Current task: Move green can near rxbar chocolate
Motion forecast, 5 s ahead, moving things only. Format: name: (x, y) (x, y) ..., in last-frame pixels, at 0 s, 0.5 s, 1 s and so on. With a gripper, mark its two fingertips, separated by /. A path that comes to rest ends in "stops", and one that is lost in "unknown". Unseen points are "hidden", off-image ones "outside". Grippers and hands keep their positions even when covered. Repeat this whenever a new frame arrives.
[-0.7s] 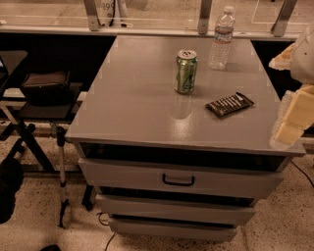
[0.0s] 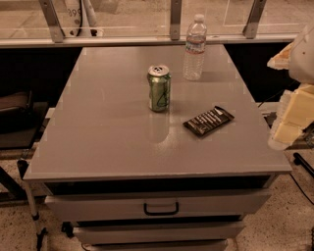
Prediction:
robot gripper: (276, 145)/(269, 64) (262, 138)/(263, 62) (248, 130)/(256, 59) (232, 124)/(245, 59) (211, 123)/(224, 64) (198, 117)/(212, 65) (184, 112)/(201, 67) (174, 112)/(191, 70) (164, 114)/(181, 71) (156, 113)/(168, 70) (147, 113)/(158, 73)

